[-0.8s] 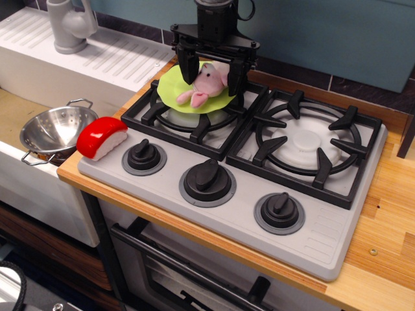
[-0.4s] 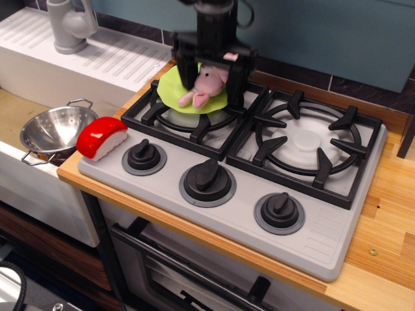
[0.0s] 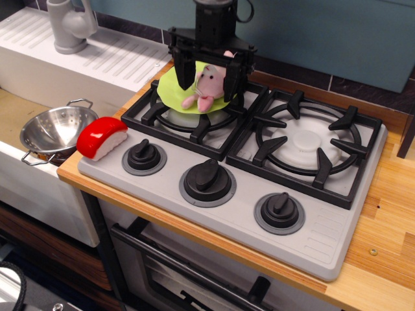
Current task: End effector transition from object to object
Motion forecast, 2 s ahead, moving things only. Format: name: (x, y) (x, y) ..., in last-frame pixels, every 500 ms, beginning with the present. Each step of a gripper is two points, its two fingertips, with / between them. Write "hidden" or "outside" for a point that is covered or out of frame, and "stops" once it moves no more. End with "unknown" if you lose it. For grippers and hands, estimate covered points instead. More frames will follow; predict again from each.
black robot gripper: (185, 88)/(228, 100) (169, 62)/(213, 76) (138, 45)/(181, 59) (103, 70)/(143, 84) (77, 100)/(114, 116)

